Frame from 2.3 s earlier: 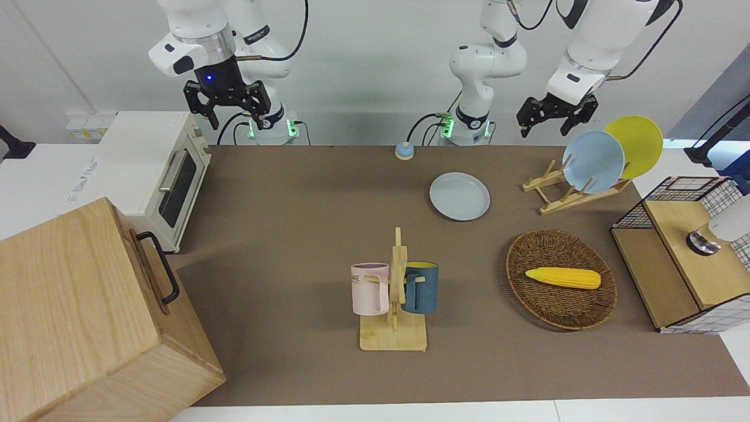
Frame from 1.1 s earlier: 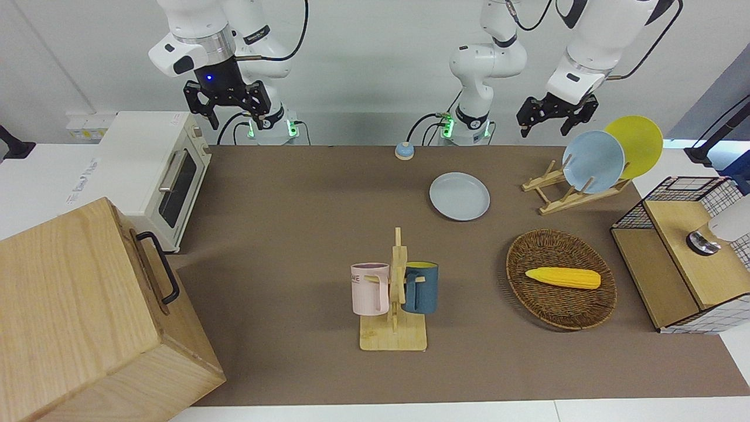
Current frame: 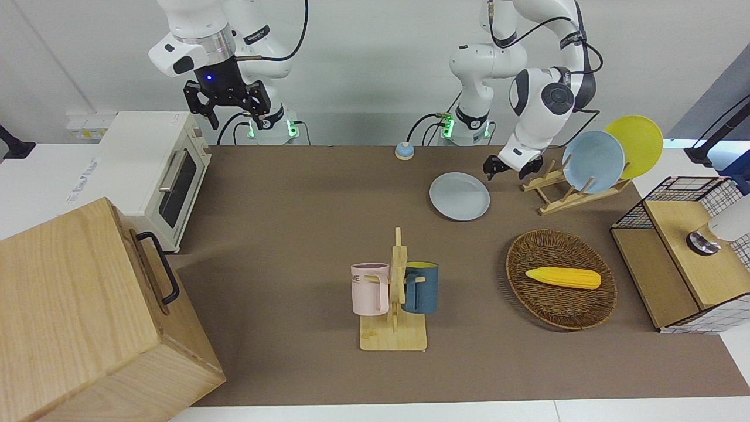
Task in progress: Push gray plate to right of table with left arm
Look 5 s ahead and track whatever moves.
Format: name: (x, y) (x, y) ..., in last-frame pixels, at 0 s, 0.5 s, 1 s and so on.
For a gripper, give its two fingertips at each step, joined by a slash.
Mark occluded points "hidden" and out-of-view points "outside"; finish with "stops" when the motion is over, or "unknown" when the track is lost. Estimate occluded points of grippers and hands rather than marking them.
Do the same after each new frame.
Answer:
gray plate: (459, 196) (459, 196) (459, 196) (459, 196) (459, 196) (459, 196) (452, 198) (443, 200) (425, 201) (400, 200) (384, 198)
robot's left gripper: (490, 177)/(519, 176) (483, 185)/(509, 184) (479, 187)/(503, 185) (477, 194)/(497, 192) (480, 195)/(486, 194) (483, 194)/(484, 194) (476, 194)/(477, 194) (454, 195)/(455, 195) (438, 195)/(439, 195) (421, 194)/(422, 194) (405, 192)/(406, 192)

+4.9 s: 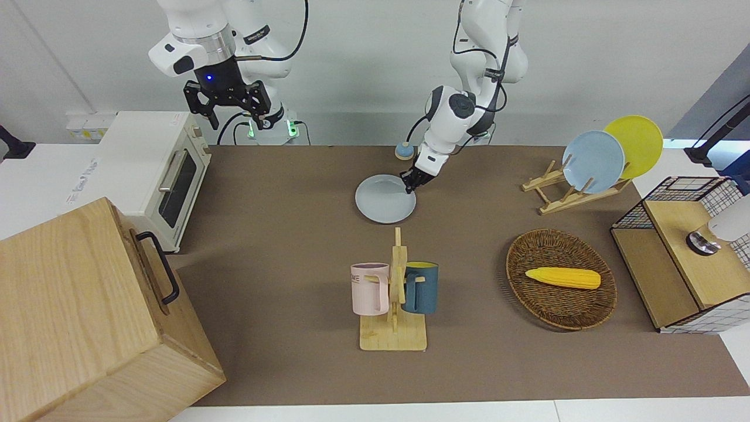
gray plate: (386, 198) (380, 198) (380, 198) (380, 198) (380, 198) (376, 199) (374, 199) (374, 199) (369, 199) (364, 199) (362, 199)
robot's left gripper: (408, 192)/(409, 192) (404, 192)/(405, 191) (404, 192)/(405, 191) (403, 192)/(404, 191) (401, 192)/(401, 192) (399, 192)/(400, 192) (399, 192)/(400, 192) (397, 193)/(398, 193) (395, 193)/(396, 192) (386, 192)/(387, 192) (386, 192)/(387, 192)

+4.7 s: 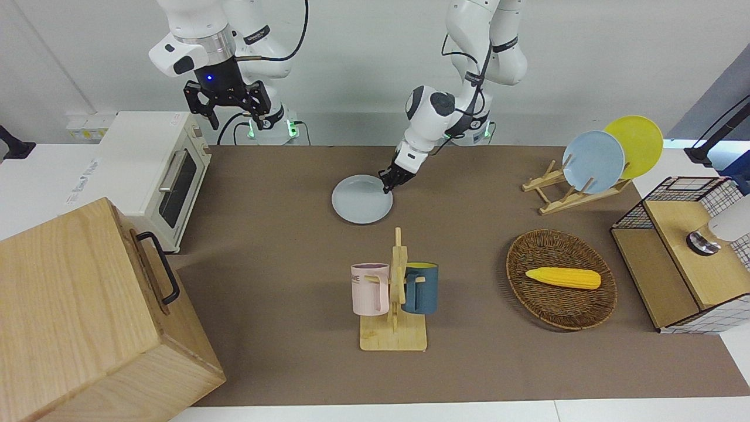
gray plate: (362, 199) (362, 199) (362, 199) (361, 199) (355, 198) (352, 198) (343, 197) (336, 197) (333, 196) stops
robot's left gripper: (386, 192)/(387, 192) (386, 192)/(387, 192) (385, 192)/(386, 192) (382, 192)/(383, 192) (378, 193)/(379, 192) (375, 193)/(376, 193) (369, 193)/(370, 192) (359, 191)/(360, 191) (353, 191)/(355, 191) (344, 192)/(358, 192) (342, 190)/(365, 189)

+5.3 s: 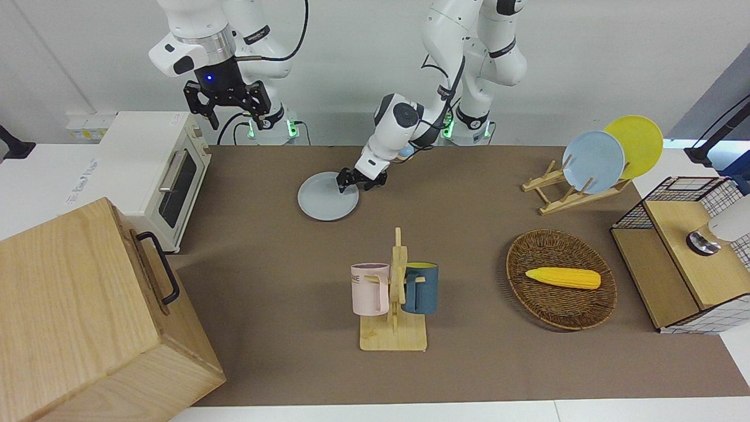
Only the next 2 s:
robot's left gripper: (346, 185)/(370, 185) (383, 182)/(410, 182) (436, 182)/(466, 183) (462, 183)/(494, 183) (497, 181)/(531, 178)

